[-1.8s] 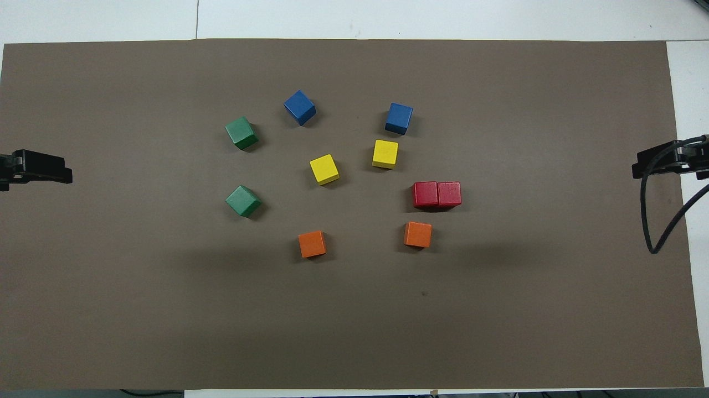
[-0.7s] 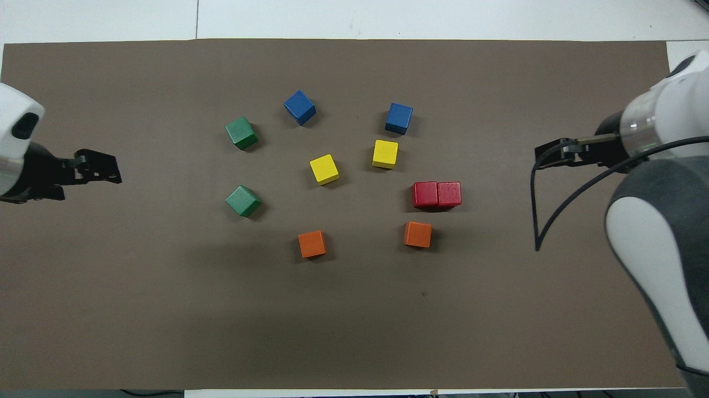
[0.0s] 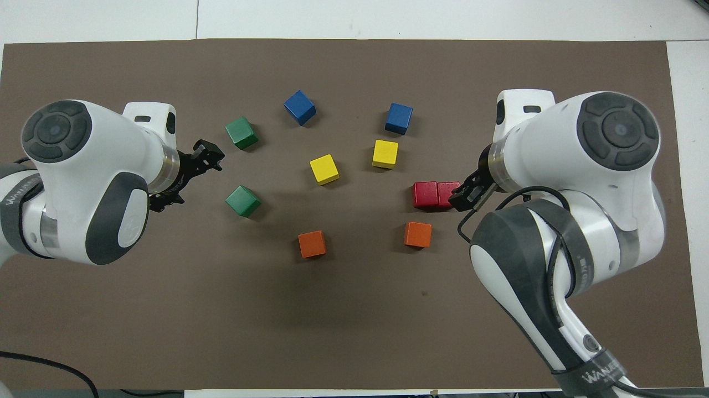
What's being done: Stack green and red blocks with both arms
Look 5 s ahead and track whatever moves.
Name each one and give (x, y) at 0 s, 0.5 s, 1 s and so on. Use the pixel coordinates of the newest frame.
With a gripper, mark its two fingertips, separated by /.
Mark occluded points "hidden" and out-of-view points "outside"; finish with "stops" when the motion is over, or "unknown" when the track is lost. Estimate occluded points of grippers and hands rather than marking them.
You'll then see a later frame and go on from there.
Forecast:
green block: (244, 201) (244, 201) (244, 201) (244, 201) (245, 201) (241, 198) (153, 196) (94, 202) stops
red block: (449, 195) (449, 195) (449, 195) (449, 195) (449, 195) (449, 195) (449, 195) (449, 195) (449, 195) (450, 194) (503, 165)
robot's left gripper: (215, 165)/(181, 196) (234, 162)/(208, 195) (250, 170)/(226, 202) (251, 175)/(228, 207) (248, 185)/(234, 204) (239, 178)/(224, 195) (144, 177)/(122, 186) (102, 191)/(80, 196) (106, 190)/(84, 193) (111, 190)/(79, 193) (94, 164)/(53, 167)
robot's right gripper: (494, 156)/(460, 191) (478, 161)/(459, 204) (471, 167)/(455, 209) (467, 172)/(456, 214) (463, 171)/(454, 212) (458, 167)/(450, 208) (456, 168)/(448, 208) (455, 170)/(447, 209) (452, 173)/(445, 211) (450, 179)/(445, 208) (465, 175)/(460, 197)

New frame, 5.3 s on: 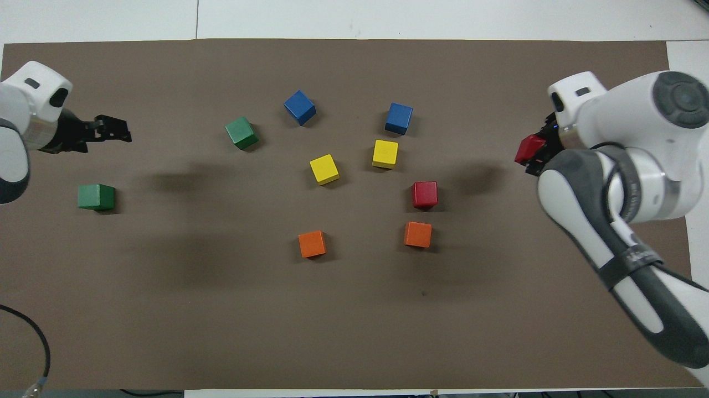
green block: (241, 134) (241, 134) (241, 134) (241, 134) (241, 134) (242, 135) (242, 136) (241, 136) (226, 127) (114, 150) (72, 178)
red block: (532, 150) (586, 159) (579, 175) (571, 182) (568, 185) (565, 187) (564, 187) (563, 186) (563, 186) (563, 186) hidden
robot's left gripper: (122, 136)/(81, 146) (214, 121)/(176, 138) (235, 112)/(201, 133) (242, 107)/(212, 130) (250, 109)/(218, 130) (251, 120)/(225, 136) (248, 121)/(227, 134) (247, 122)/(229, 134) (221, 110)/(201, 123) (123, 142)/(97, 147) (85, 173)/(60, 175)
robot's right gripper: (526, 143)/(518, 166) (611, 153)/(589, 161) (593, 168)/(569, 170) (585, 176)/(562, 177) (583, 178)/(559, 179) (579, 180)/(556, 181) (576, 181)/(553, 181) (578, 180)/(550, 182) (596, 175)/(555, 177) (570, 152)/(523, 153) (489, 170)/(443, 166)

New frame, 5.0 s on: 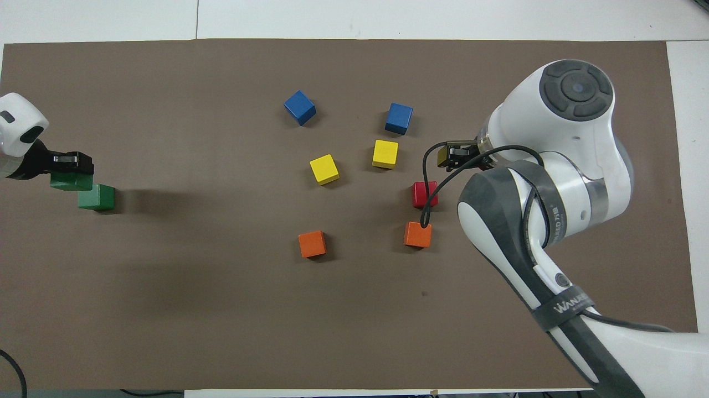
green block: (72, 178) (69, 191) (78, 195) (81, 197) (84, 197) (81, 195) (78, 192) stops
red block: (425, 195) (425, 195) (425, 195) (425, 195) (425, 195) (425, 195) (447, 183) (508, 156) (576, 150) (572, 180) (572, 185)
robot's left gripper: (85, 173)/(60, 174) (82, 181)/(57, 182) (90, 183)/(66, 185) (92, 183)/(69, 188) (96, 185)/(73, 189) (93, 183)/(70, 187) (88, 180)/(64, 183) (90, 180)/(66, 184) (90, 180)/(62, 184) (93, 178)/(51, 184) (80, 166)/(36, 171)
robot's right gripper: (490, 170)/(445, 166) (464, 172)/(425, 167) (451, 181)/(413, 175) (446, 183)/(410, 177) (444, 187)/(409, 181) (441, 195)/(411, 191) (448, 188)/(426, 186) (569, 149)/(543, 149) (595, 159)/(570, 161) (586, 174)/(562, 175) (583, 181)/(560, 182)

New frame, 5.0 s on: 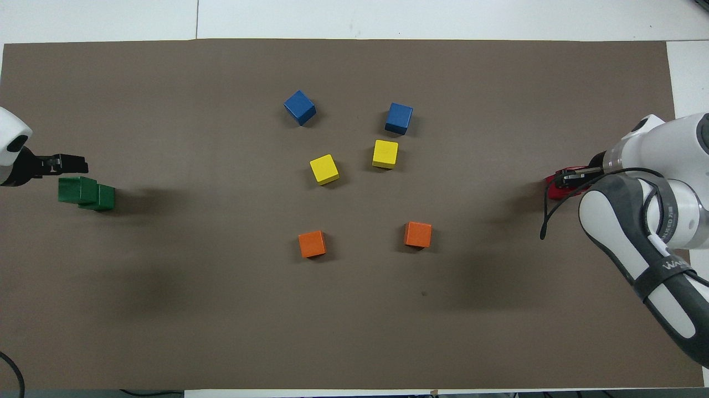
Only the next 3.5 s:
robot's left gripper: (81, 167)/(38, 172) (65, 158)/(17, 162) (48, 163)/outside (52, 174)/outside (59, 178)/(4, 179) (82, 173)/(26, 177) stops
robot's right gripper: (583, 180)/(560, 182) (588, 184)/(565, 185) (587, 184)/(564, 185) (587, 184)/(564, 185) (597, 182)/(559, 184) (609, 169)/(565, 170) (644, 177)/(587, 175) (664, 171)/(604, 169)

